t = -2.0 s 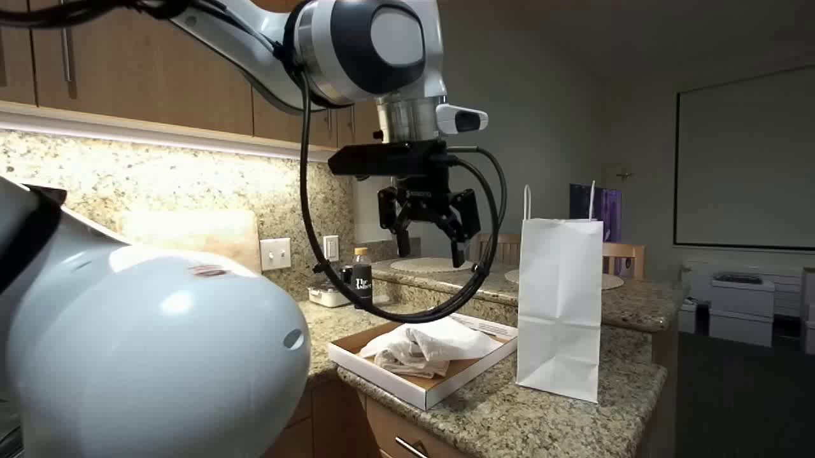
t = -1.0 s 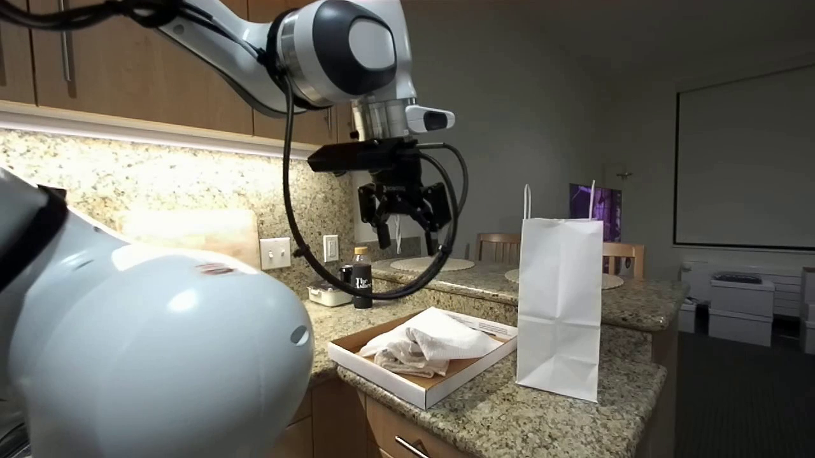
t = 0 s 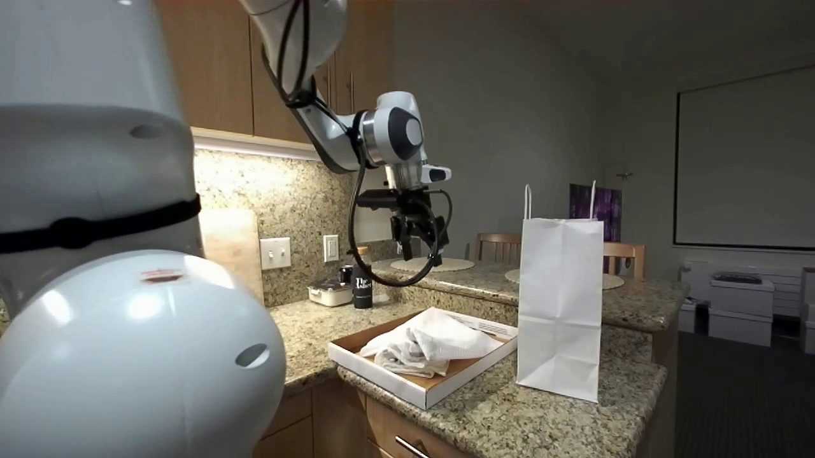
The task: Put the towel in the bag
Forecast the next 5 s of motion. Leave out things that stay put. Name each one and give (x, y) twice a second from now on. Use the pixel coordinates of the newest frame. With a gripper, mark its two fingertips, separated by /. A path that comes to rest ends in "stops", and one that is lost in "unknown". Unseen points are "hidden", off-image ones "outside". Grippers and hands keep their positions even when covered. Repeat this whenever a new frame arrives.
white paper towel: (436, 338) (436, 338) (436, 338) (436, 339) (429, 343) (421, 346) (416, 340) (412, 317) (411, 268) (419, 215) (438, 146)
gripper: (436, 266)/(410, 261) (438, 296)/(414, 288) (434, 316)/(411, 305) (437, 352)/(414, 338) (425, 366)/(405, 351) (412, 355)/(404, 347) (403, 340)/(401, 338) (398, 303)/(396, 301) (393, 256)/(390, 255) (396, 204)/(393, 203) (413, 132)/(410, 133)

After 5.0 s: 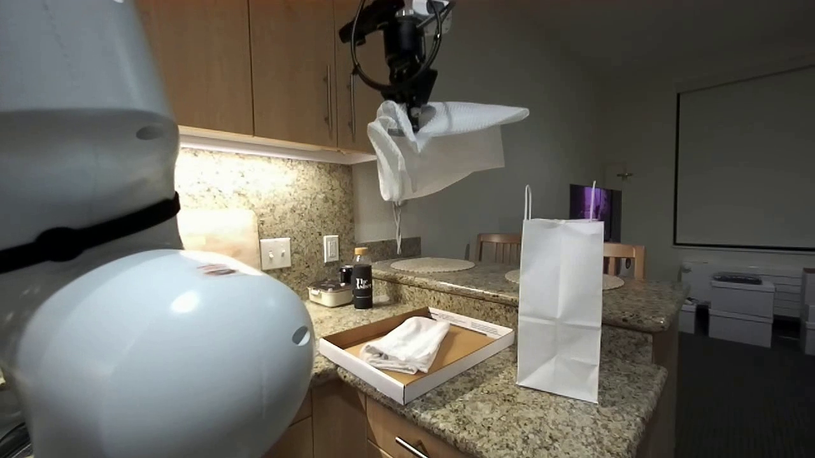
white paper towel: (438, 146) (448, 121) (497, 115) (550, 110) (575, 126) (570, 137) (562, 133) (552, 119) (544, 121) (528, 127) (531, 126)
gripper: (413, 132)/(410, 133) (421, 104)/(419, 105) (453, 91)/(450, 92) (508, 93)/(505, 94) (539, 114)/(537, 116) (534, 124)/(531, 126) (537, 113)/(534, 116) (529, 82)/(527, 86) (521, 88)/(519, 92) (514, 94)/(511, 97) (484, 108)/(482, 110)

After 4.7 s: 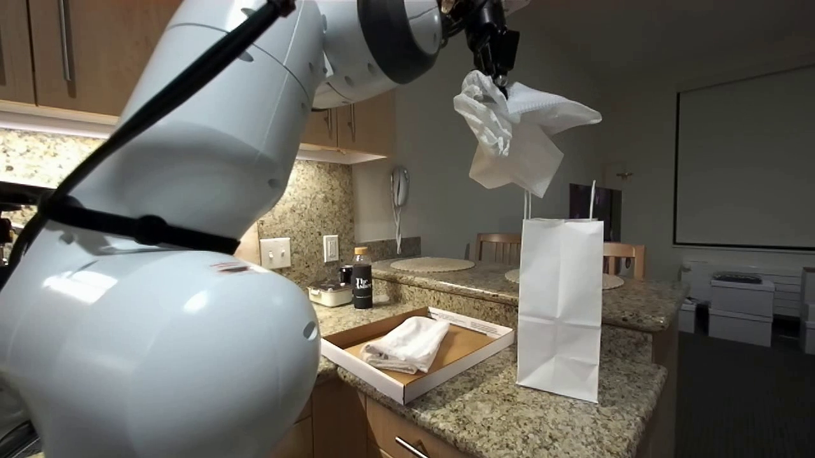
white paper towel: (521, 130) (535, 124) (550, 119) (555, 118) (542, 129) (532, 145) (531, 159) (529, 168) (525, 176) stops
gripper: (503, 100)/(501, 103) (476, 111)/(474, 112) (508, 108)/(507, 109) (515, 100)/(514, 100) (511, 106)/(510, 107) (504, 124)/(503, 124) (507, 132)/(506, 132) (506, 146)/(506, 146) (499, 147)/(500, 147) (495, 137)/(496, 137) (496, 138)/(497, 138)

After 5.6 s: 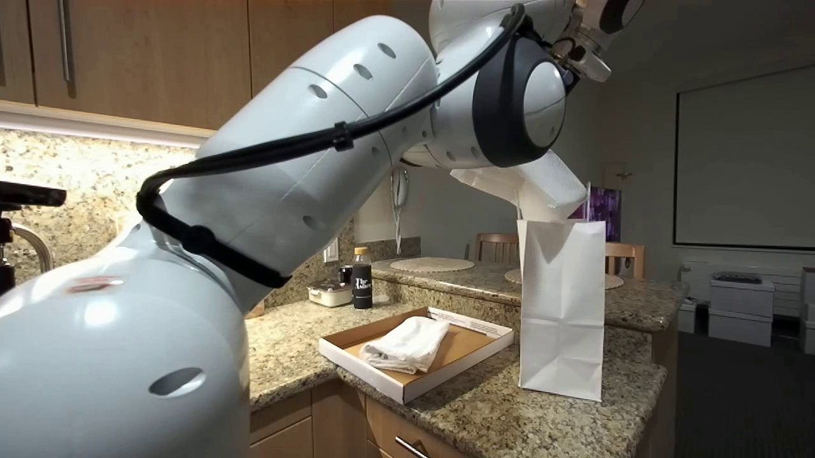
white paper towel: (527, 182) (532, 189) (537, 197) (541, 203) (546, 207) (550, 212) (555, 205) (561, 199) (552, 207) (546, 212) (546, 216)
gripper: (506, 147)/(507, 148) (512, 133)/(513, 133) (519, 140)/(520, 139) (534, 148)/(535, 148) (549, 158)/(551, 158) (543, 161)/(545, 161) (537, 152)/(539, 153) (538, 134)/(539, 135) (518, 150)/(519, 150) (513, 140)/(514, 141) (517, 137)/(518, 137)

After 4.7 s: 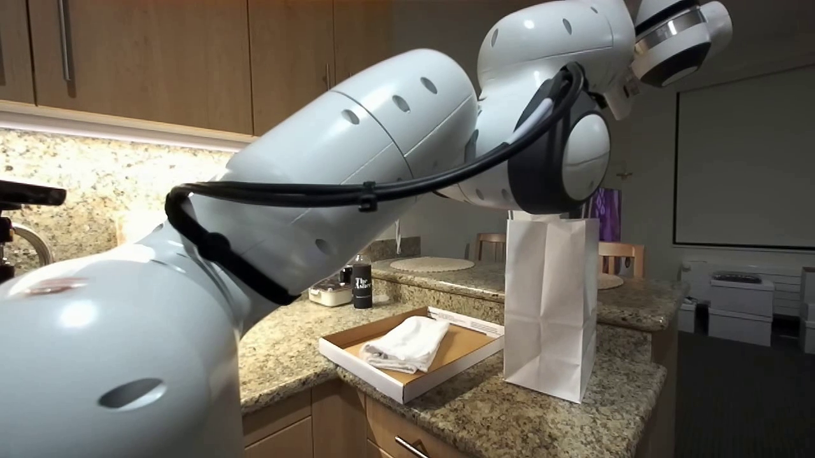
white paper towel: (545, 212) (547, 218) (550, 225) (550, 227) (551, 229) (553, 232) (553, 236) (552, 240) (551, 244) (549, 262) (550, 280)
gripper: (515, 136)/(517, 136) (519, 140)/(521, 141) (525, 145)/(527, 145) (531, 144)/(533, 145) (531, 144)/(533, 145) (548, 140)/(550, 141) (554, 147)/(556, 147) (547, 154)/(549, 155) (543, 138)/(545, 139) (531, 157)/(533, 158) (552, 163)/(554, 165)

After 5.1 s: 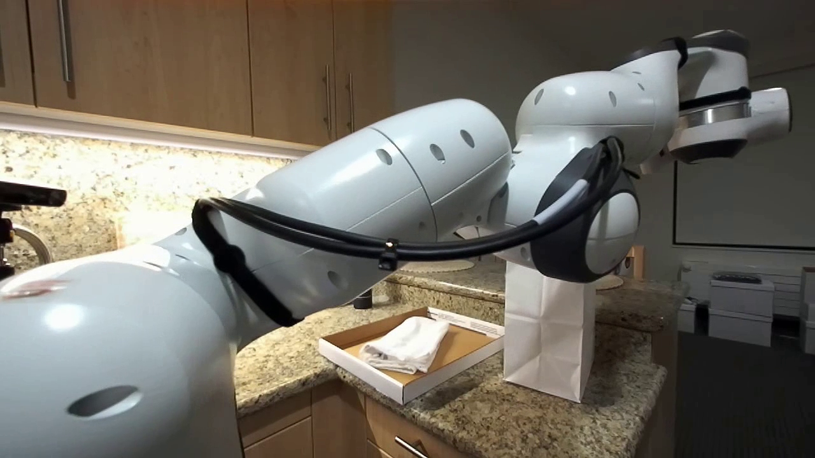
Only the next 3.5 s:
gripper: (558, 161)/(560, 162) (579, 149)/(581, 150) (573, 148)/(579, 152) (577, 130)/(593, 140) (580, 119)/(601, 130) (572, 99)/(598, 106) (578, 67)/(611, 65) (619, 74)/(660, 65)

